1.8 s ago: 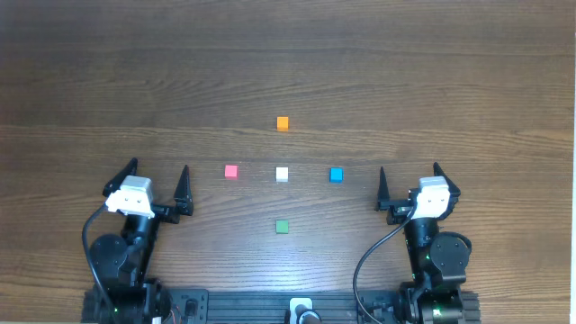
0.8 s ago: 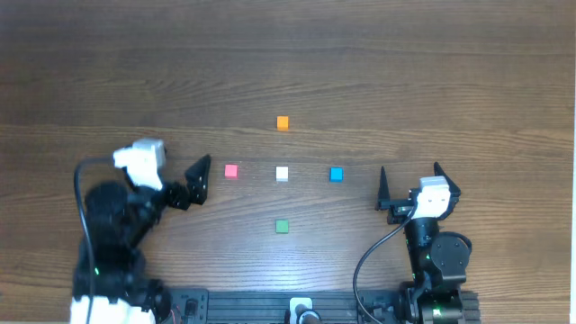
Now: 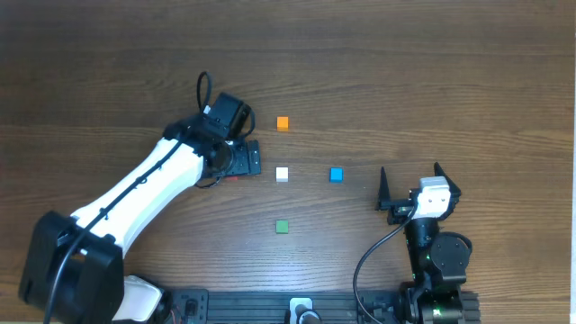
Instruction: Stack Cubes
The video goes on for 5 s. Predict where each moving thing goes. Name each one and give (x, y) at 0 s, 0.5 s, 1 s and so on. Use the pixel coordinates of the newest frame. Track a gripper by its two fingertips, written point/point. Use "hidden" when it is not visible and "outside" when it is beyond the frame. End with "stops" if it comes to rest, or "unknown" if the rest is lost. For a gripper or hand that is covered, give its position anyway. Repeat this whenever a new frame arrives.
robot's left gripper: (213, 167)/(253, 162) (213, 171)/(250, 167) (216, 171)/(249, 168) (223, 171)/(250, 171) (226, 173)/(244, 174) (228, 172)/(240, 172) (230, 172)/(238, 172) (271, 164)/(280, 164) (278, 169)/(287, 169) stops

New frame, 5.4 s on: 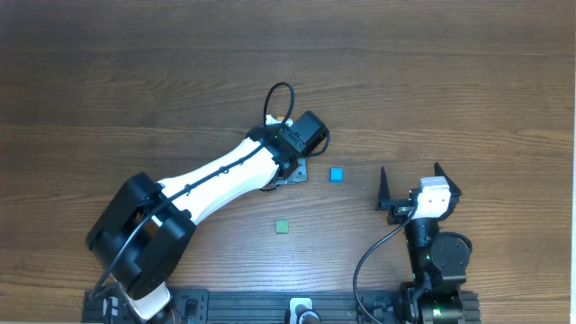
robot's left gripper: (279, 171)/(288, 171) (279, 171)/(287, 170) (278, 170)/(287, 170) (279, 170)/(288, 169) (277, 170)/(290, 169) (273, 171)/(294, 169) (274, 124)/(299, 121) (273, 122)/(294, 121) (276, 126)/(292, 125) (278, 127)/(290, 127) (279, 128)/(287, 128)

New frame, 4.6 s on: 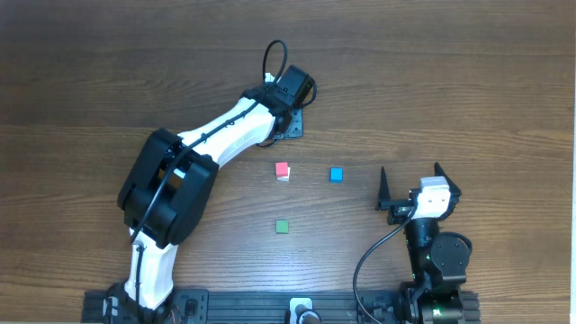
robot's left gripper: (279, 127)/(289, 127) (277, 131)/(285, 131) (273, 136)/(282, 135) (277, 164)/(285, 164) (280, 168)/(288, 167) (280, 169)/(289, 168) (280, 169)/(289, 168) (278, 170)/(291, 168) (261, 167)/(302, 163) (192, 96)/(235, 76) (134, 127)/(182, 127)

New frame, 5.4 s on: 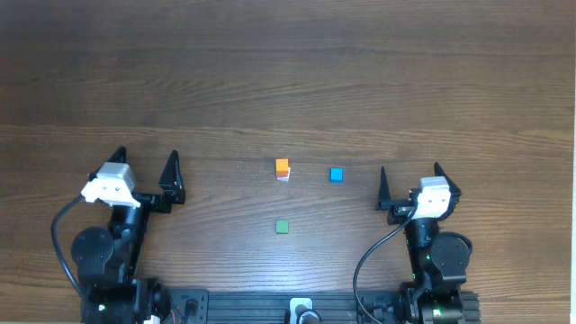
robot's left gripper: (127, 148)/(175, 152) (126, 156)/(176, 161) (129, 162)/(177, 165) stops
robot's right gripper: (388, 168)/(437, 163) (388, 168)/(437, 163) (388, 168)/(437, 163) (388, 168)/(437, 163) (386, 163)/(433, 158) (349, 162)/(381, 153) (280, 202)/(320, 194) (270, 233)/(314, 224) (265, 227)/(307, 223) (269, 227)/(308, 225) (271, 225)/(301, 224)

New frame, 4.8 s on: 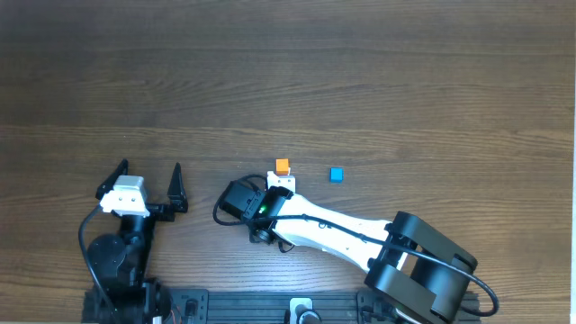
robot's right gripper: (268, 225)/(304, 224) (274, 224)/(296, 224) (276, 224)/(292, 224) (278, 225)/(289, 225) (281, 225)/(287, 225) (281, 176)/(287, 176) (283, 158)/(288, 158) stops

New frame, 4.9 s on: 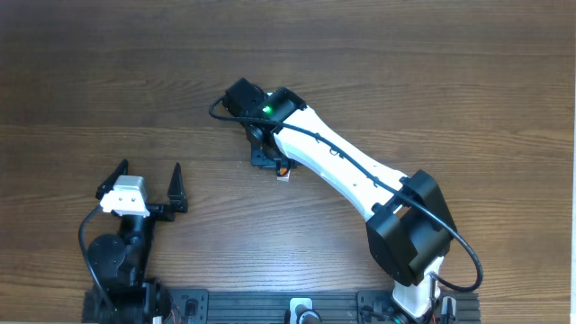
robot's right gripper: (282, 158)/(287, 158) (281, 158)/(286, 158) (281, 160)/(289, 160) (264, 161)/(303, 160) (268, 149)/(313, 150) (325, 153)/(370, 158) (325, 170)/(364, 172) (319, 171)/(356, 171) (323, 174)/(350, 175) (327, 174)/(346, 175) (333, 175)/(342, 176)

